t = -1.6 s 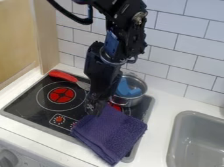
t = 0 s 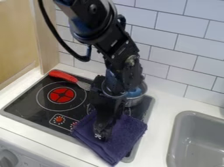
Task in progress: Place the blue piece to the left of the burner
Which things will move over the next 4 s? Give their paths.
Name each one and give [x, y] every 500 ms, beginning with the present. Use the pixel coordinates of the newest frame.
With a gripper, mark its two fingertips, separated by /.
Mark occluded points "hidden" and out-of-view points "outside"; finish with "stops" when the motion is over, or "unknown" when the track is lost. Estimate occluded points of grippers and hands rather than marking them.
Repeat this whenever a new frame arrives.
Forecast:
purple folded towel: [110, 133] [101, 129] [92, 126] [83, 122] [55, 113] [37, 109] [33, 108] stops
black robot gripper: [103, 141]/[118, 120] [92, 136]/[107, 116] [82, 132]/[96, 112] [71, 127]/[85, 108] [42, 119]/[56, 101] [23, 114]/[39, 97] [19, 114]/[34, 97] [23, 104]/[38, 87] [30, 88]/[45, 71]

